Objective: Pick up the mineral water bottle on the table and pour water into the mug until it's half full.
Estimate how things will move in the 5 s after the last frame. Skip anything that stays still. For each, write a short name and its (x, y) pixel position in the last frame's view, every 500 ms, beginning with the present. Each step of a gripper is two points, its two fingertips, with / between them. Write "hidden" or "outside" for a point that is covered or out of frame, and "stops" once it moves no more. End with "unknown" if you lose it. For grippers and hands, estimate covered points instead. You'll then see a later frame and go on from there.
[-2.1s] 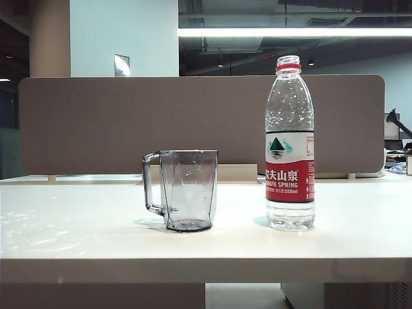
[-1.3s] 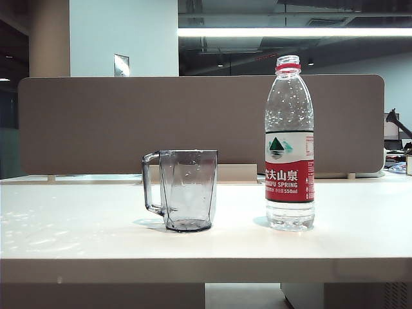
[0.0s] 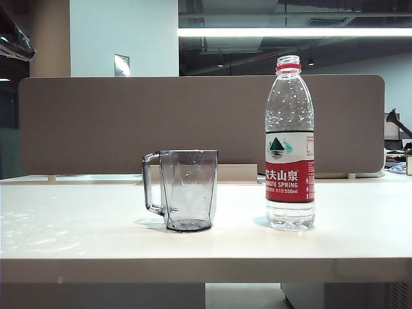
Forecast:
robot's right gripper: outside outside outside outside outside (372, 23)/(382, 23) (372, 93)/(385, 95) (369, 102)/(385, 106) (374, 156)/(396, 159) (344, 166)/(388, 167) (302, 176)/(349, 181)

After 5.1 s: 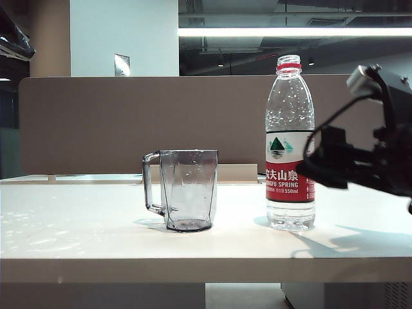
clear water bottle with red label: (290, 145) (289, 145) (289, 145) (288, 145) (286, 143) (289, 138) (291, 129) (285, 126) (279, 114) stops
robot's right gripper: (301, 172)/(345, 178) (272, 149)/(313, 155) (260, 164)/(299, 170) (268, 163)/(293, 166) (268, 165)/(291, 162) (275, 168)/(296, 158) (287, 151)/(301, 132) (289, 154)/(297, 130) (287, 133)/(289, 107) (289, 132)/(286, 105) (290, 129)/(285, 102)

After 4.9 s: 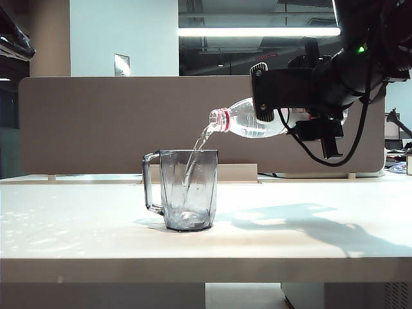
clear water bottle with red label: (279, 117) (274, 96) (274, 95) (274, 94) (269, 98) (273, 107) (274, 142) stops
robot's right gripper: (290, 131)/(285, 104) (283, 106)/(280, 79) (284, 110)/(280, 83) (286, 109)/(283, 83) (261, 118)/(277, 101) (257, 131)/(280, 128) (255, 161)/(279, 163) (249, 163)/(283, 165) (273, 160)/(313, 163) (346, 143)/(347, 143) (372, 153)/(372, 153)

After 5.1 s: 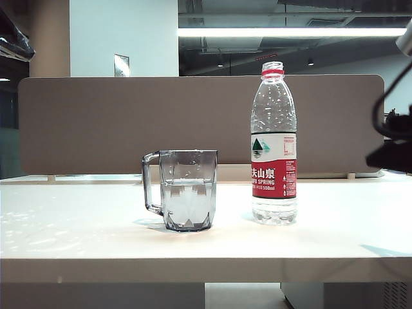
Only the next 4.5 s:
robot's left gripper: (23, 48)/(23, 48) (23, 48)/(23, 48) (23, 48)/(23, 48) (23, 48)/(23, 48) (23, 48)/(23, 48) (23, 48)/(23, 48) (23, 48)/(23, 48) outside outside outside
robot's right gripper: (377, 157)/(378, 157) outside outside outside outside outside stops

